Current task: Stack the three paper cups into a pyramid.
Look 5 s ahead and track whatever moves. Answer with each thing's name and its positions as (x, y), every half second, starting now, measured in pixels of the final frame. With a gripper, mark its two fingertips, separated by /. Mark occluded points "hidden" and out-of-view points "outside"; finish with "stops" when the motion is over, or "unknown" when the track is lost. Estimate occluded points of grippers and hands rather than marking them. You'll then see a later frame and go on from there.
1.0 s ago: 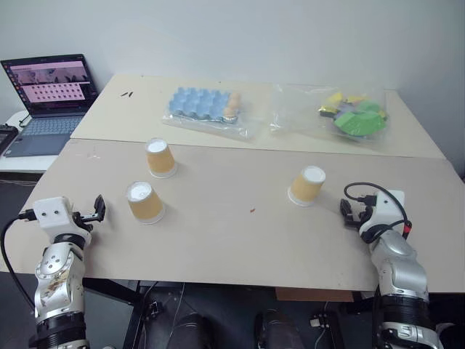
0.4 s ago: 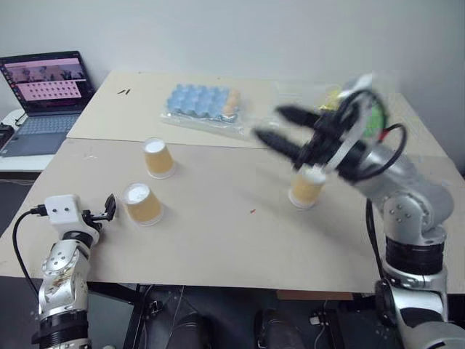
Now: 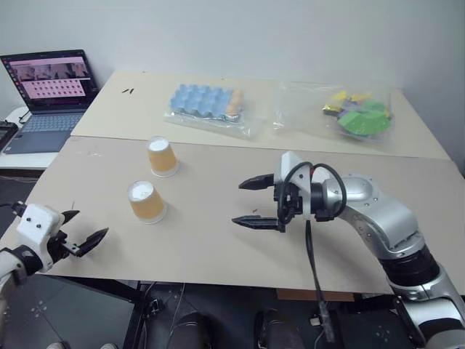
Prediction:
brown paper cup: (146, 202) (153, 199) (171, 196) (209, 189) (242, 210) stops
brown paper cup: (162, 157) (162, 157) (163, 157) (167, 155) (167, 155) hidden (169, 155) (168, 152) (173, 150) (181, 172) (190, 197)
left gripper: (109, 228)/(80, 211) (155, 209)/(137, 185) (186, 201)/(167, 175) (222, 196)/(204, 171) (254, 218)/(240, 188) (224, 195)/(210, 164) (161, 194)/(126, 191) (169, 161)/(138, 155) (188, 147)/(159, 139) (196, 170)/(170, 158) (204, 199)/(182, 181)
right gripper: (232, 220)/(238, 187) (232, 214)/(242, 183) (239, 211)/(251, 181) (240, 208)/(253, 179) (241, 206)/(254, 177) (243, 204)/(256, 176) (241, 205)/(254, 177) (242, 206)/(256, 178) (241, 205)/(255, 177) (243, 206)/(257, 178) (245, 206)/(259, 179)

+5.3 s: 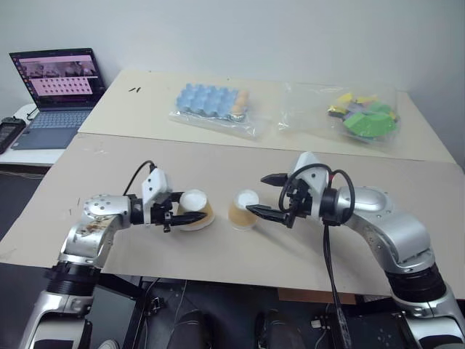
brown paper cup: (195, 210) (209, 210) (215, 210) stops
brown paper cup: hidden hidden hidden hidden (312, 186) (310, 185) (310, 183) (286, 143) (249, 146) (236, 176) (238, 184)
left gripper: (208, 214)/(189, 193) (222, 215)/(209, 190) (222, 209)/(214, 180) (216, 208)/(206, 178) (211, 207)/(199, 177) (211, 205)/(198, 175) (210, 200)/(196, 170) (210, 197)/(196, 167) (208, 200)/(194, 171) stops
right gripper: (246, 207)/(260, 180) (248, 205)/(264, 178) (256, 203)/(273, 177) (289, 206)/(307, 184) (308, 200)/(328, 185) (305, 183)/(327, 172) (303, 174)/(326, 165) (280, 134)/(299, 118) (244, 140)/(256, 116) (231, 171)/(239, 145) (238, 157)/(243, 130)

